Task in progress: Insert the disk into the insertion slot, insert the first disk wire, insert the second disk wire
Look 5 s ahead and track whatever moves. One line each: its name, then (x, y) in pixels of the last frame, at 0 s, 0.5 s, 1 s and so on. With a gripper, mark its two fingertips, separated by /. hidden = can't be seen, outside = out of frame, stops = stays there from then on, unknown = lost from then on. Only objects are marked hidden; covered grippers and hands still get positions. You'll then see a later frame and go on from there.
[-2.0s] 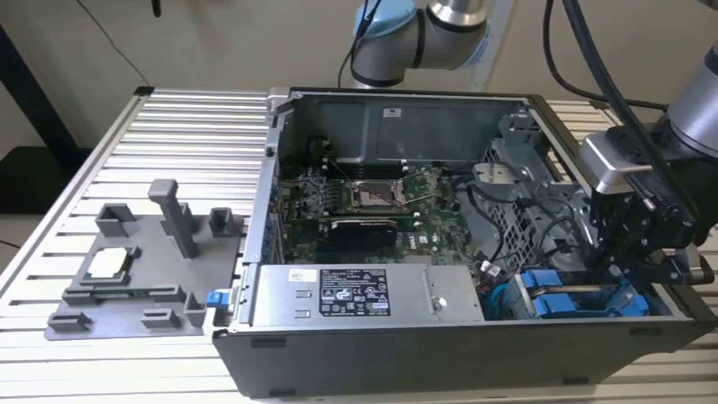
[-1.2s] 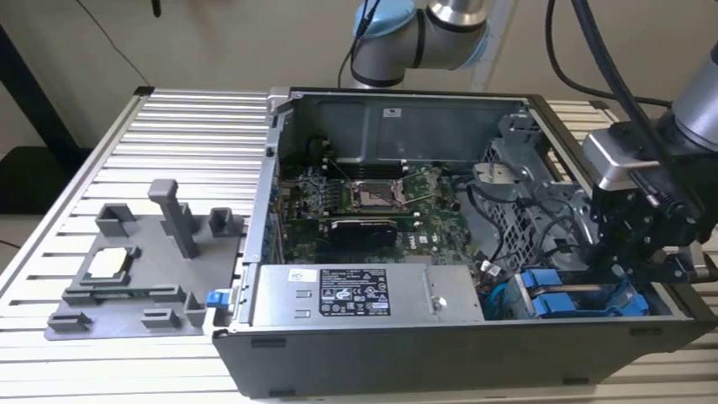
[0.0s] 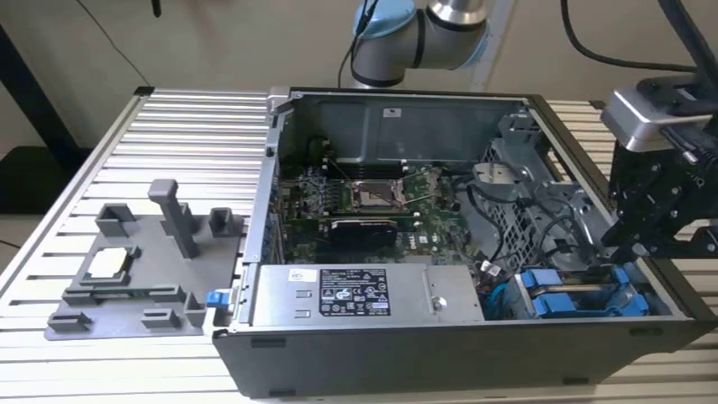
gripper: (615, 243)/(625, 256) (625, 231)/(635, 245) (625, 231)/(635, 245) (620, 221)/(629, 235) (608, 209)/(615, 223) (597, 201)/(604, 215) (587, 194)/(594, 207) (574, 188)/(581, 201) (557, 188)/(563, 201) (545, 188)/(551, 202) (538, 190)/(545, 203)

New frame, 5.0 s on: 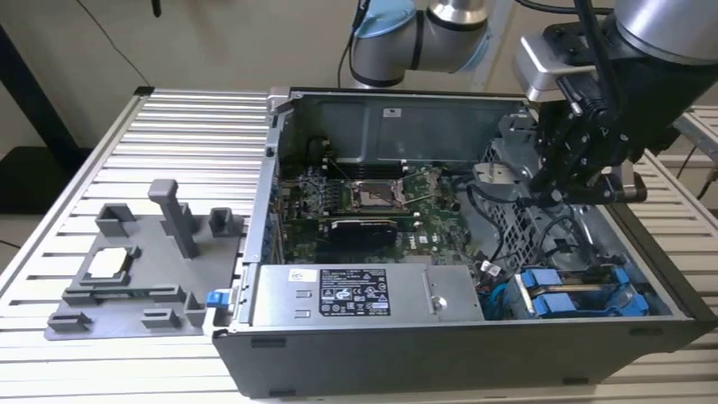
gripper: (538, 190)/(545, 203) (531, 195)/(537, 208) (526, 193)/(532, 206) (526, 193)/(532, 207) (525, 196)/(531, 210) (523, 198)/(529, 211) (523, 197)/(529, 211) (525, 200)/(527, 206) (525, 201)/(527, 206) (526, 209)/(529, 214) (530, 217)/(532, 222)

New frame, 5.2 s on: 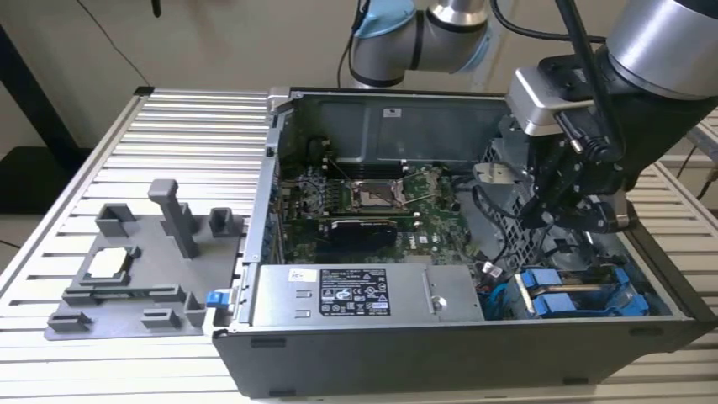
black disk cable: (494, 213) (501, 215) (508, 216) (512, 219) (516, 221) (522, 223) (525, 224) (527, 225) stops
gripper: (533, 218)/(536, 223) (543, 222)/(546, 227) (553, 228)/(556, 233) (557, 233)/(560, 238) (560, 237)/(563, 242) (568, 242)/(571, 247) (573, 247)/(577, 252) (579, 252)/(582, 257) (580, 257)/(583, 262) stops

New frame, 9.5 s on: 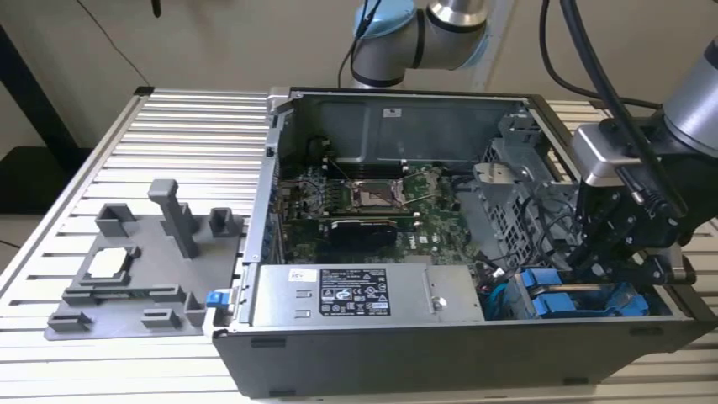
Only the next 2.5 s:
gripper: (579, 264)/(585, 275) (580, 262)/(586, 274) (583, 258)/(590, 270) (589, 251)/(596, 263) (597, 241)/(605, 254) (599, 239)/(607, 251)

